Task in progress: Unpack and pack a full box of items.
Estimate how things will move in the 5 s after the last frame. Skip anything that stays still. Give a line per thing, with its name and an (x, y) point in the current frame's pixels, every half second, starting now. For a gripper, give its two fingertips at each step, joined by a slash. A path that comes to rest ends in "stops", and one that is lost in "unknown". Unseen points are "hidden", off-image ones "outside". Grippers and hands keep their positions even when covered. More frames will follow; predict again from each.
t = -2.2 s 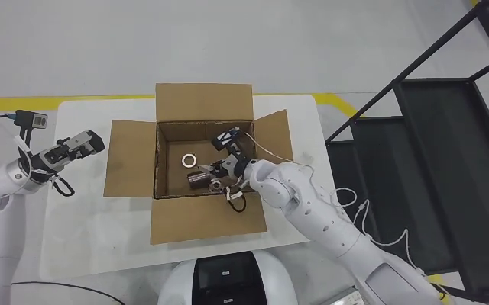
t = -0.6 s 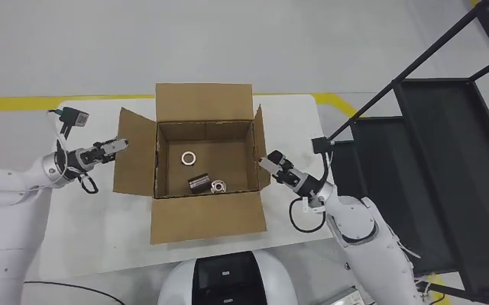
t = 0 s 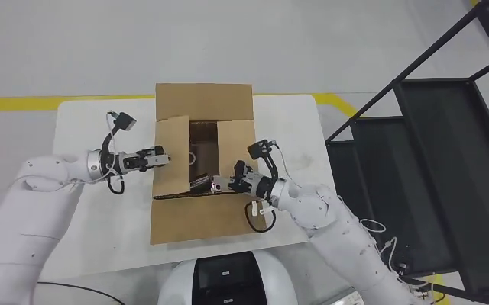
robot's left gripper: (168, 155)/(168, 159) (170, 149)/(172, 154) (164, 143)/(153, 149) (164, 143)/(153, 149) (164, 143)/(153, 149) (164, 143)/(153, 149) (164, 143)/(153, 149) (164, 143)/(153, 149) (164, 143)/(153, 149) (187, 163)/(180, 170) (180, 161)/(184, 164)
robot's right gripper: (212, 181)/(237, 167) (224, 175)/(241, 160) (261, 162)/(267, 151) (261, 162)/(266, 151) (261, 162)/(266, 151) (263, 172)/(265, 168) (277, 204)/(276, 213) (254, 219)/(244, 233) (265, 160)/(242, 182) (258, 145)/(243, 170) (276, 102)/(260, 127)

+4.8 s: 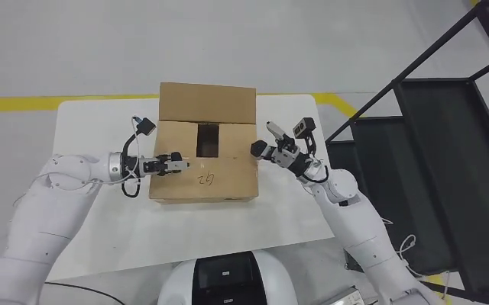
robot's left gripper: (182, 162)/(187, 165) (177, 160)/(181, 164) (169, 159)/(172, 162) (171, 158)/(175, 159) (174, 154)/(178, 156) (170, 145)/(182, 143) (163, 147)/(175, 144) stops
robot's right gripper: (270, 122)/(252, 147) (275, 88)/(265, 115) (258, 82)/(254, 111) (264, 78)/(250, 101) (244, 119)/(237, 134) (246, 122)/(239, 137) (277, 139)/(262, 160) (275, 160)/(262, 186) (276, 142)/(256, 163) (284, 140)/(259, 156) (270, 139)/(250, 156)

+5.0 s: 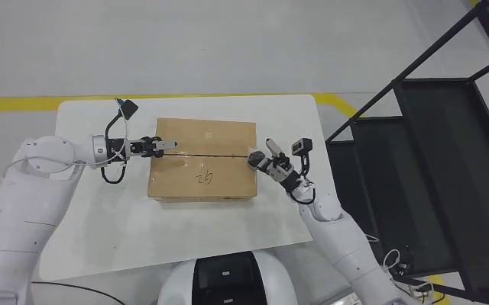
robot's left gripper: (163, 147)/(175, 144) (163, 147)/(175, 144) (163, 147)/(175, 144) (163, 147)/(175, 144) (163, 147)/(175, 144) (163, 147)/(175, 144) (163, 147)/(175, 144) (163, 147)/(175, 144) (163, 147)/(175, 144) (163, 147)/(175, 144) (160, 139)/(168, 136)
robot's right gripper: (270, 139)/(250, 156) (248, 139)/(243, 153) (232, 142)/(234, 156) (240, 136)/(245, 150) (240, 131)/(247, 148) (239, 125)/(245, 136) (231, 140)/(231, 140) (222, 147)/(222, 148) (214, 147)/(225, 150) (199, 147)/(222, 152) (202, 141)/(222, 146)

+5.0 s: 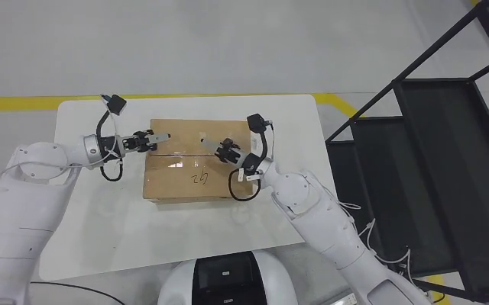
cardboard box: (199, 161) (202, 161) (213, 162) (220, 162) stops
robot's left gripper: (160, 139)/(168, 136) (148, 143)/(160, 134) (170, 148)/(182, 139) (152, 135)/(154, 123) (138, 138)/(132, 126) (141, 141)/(135, 129) (143, 143)/(136, 132) (140, 145)/(133, 135) (136, 147)/(129, 137) (150, 146)/(146, 138) (137, 128)/(120, 115)
robot's right gripper: (202, 141)/(222, 146) (204, 140)/(223, 145) (214, 138)/(231, 143) (224, 142)/(238, 146) (207, 150)/(226, 153) (189, 153)/(212, 153) (167, 155)/(194, 155) (149, 155)/(179, 154) (150, 148)/(178, 152) (190, 142)/(202, 156) (311, 130)/(291, 139)

